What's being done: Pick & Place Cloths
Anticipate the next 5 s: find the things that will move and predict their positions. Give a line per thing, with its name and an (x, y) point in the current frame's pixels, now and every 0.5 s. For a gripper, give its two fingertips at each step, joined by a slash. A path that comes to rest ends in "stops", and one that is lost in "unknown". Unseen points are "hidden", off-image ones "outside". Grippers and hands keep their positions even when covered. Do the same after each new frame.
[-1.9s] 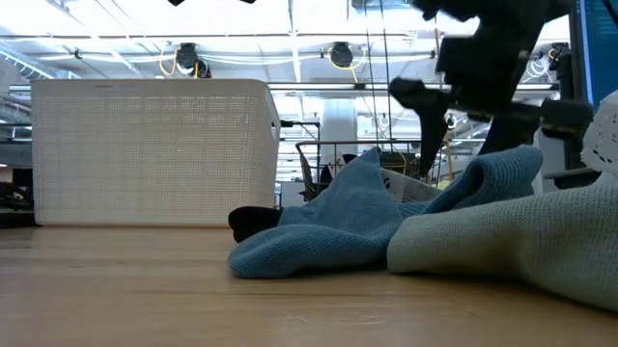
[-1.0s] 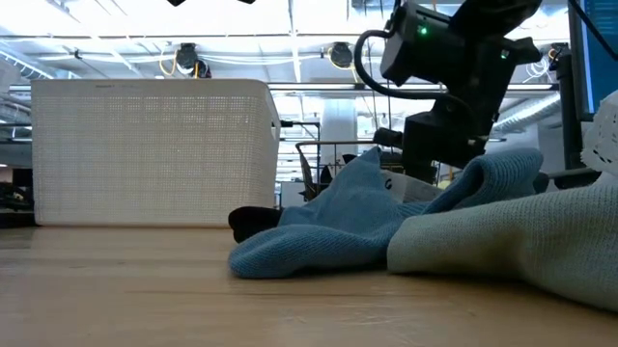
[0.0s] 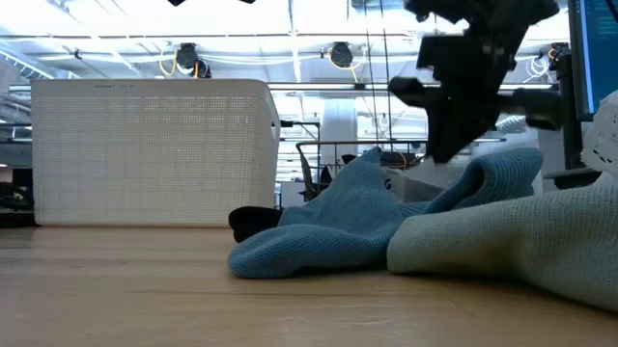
light grey cloth: (440, 196) (420, 143) (408, 111) hidden hidden hidden hidden hidden hidden hidden hidden
robot's right gripper: (434, 158)/(434, 158) (430, 77)/(430, 77) outside outside outside outside outside outside outside outside outside

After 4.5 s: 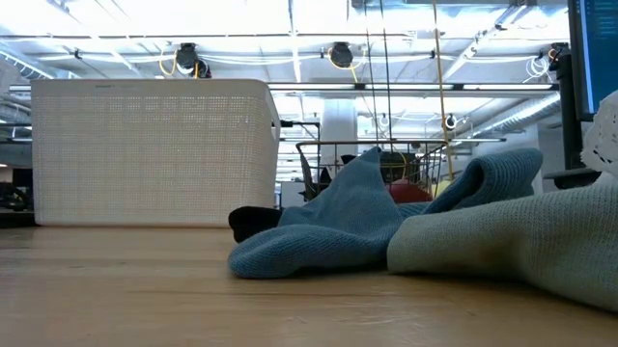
light grey cloth: hidden hidden hidden hidden hidden (361, 2) (363, 19) (363, 75) (366, 124) (369, 173) (370, 176)
robot's right gripper: outside outside outside outside outside outside outside (350, 47)/(350, 47) (347, 113)/(347, 113) (356, 165)/(356, 165) (358, 174)/(358, 173)

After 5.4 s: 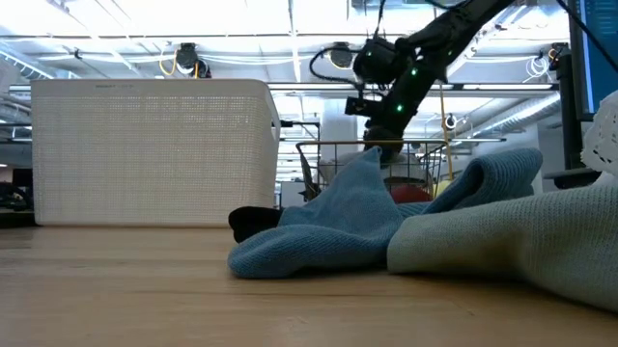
robot's left gripper: outside outside outside outside outside (378, 41)/(385, 27) (376, 46)/outside (377, 74)/(408, 28) (383, 134)/(415, 98) (369, 148)/(402, 116) (366, 148)/(397, 119)
robot's right gripper: (362, 164)/(362, 158) (373, 90)/(373, 89) (420, 7)/(408, 20) outside outside outside outside stops

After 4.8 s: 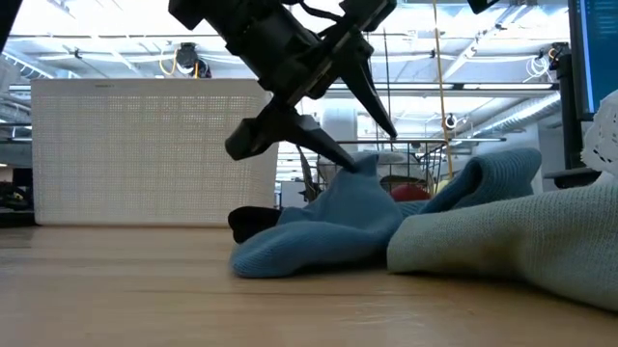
blue knitted cloth: (382, 218) (384, 218) (385, 218) (385, 218) (385, 218) (387, 210) (389, 200) (390, 194) hidden hidden hidden
robot's left gripper: (367, 146)/(399, 114) (349, 147)/(380, 121) (341, 116)/(363, 94) (349, 112)/(363, 95) (349, 124)/(359, 114) (360, 148)/(370, 140) (366, 152)/(366, 151) outside outside outside outside

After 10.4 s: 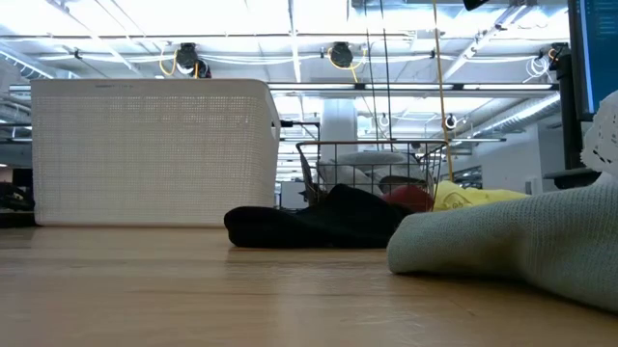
black sock: (323, 221) (323, 221) (323, 221) (323, 221) (323, 221) (323, 221) (327, 210) (336, 185) (328, 74) (309, 4) (295, 1)
robot's left gripper: outside outside (239, 24)/outside (222, 26)/outside (225, 19)/outside (225, 19)/outside (225, 18)/outside outside outside outside outside
robot's right gripper: outside outside outside (391, 47)/(391, 47) (390, 112)/(386, 114) (396, 132)/(373, 140) (399, 215)/(380, 208) (410, 212)/(409, 212) (377, 44)/(377, 45) outside outside

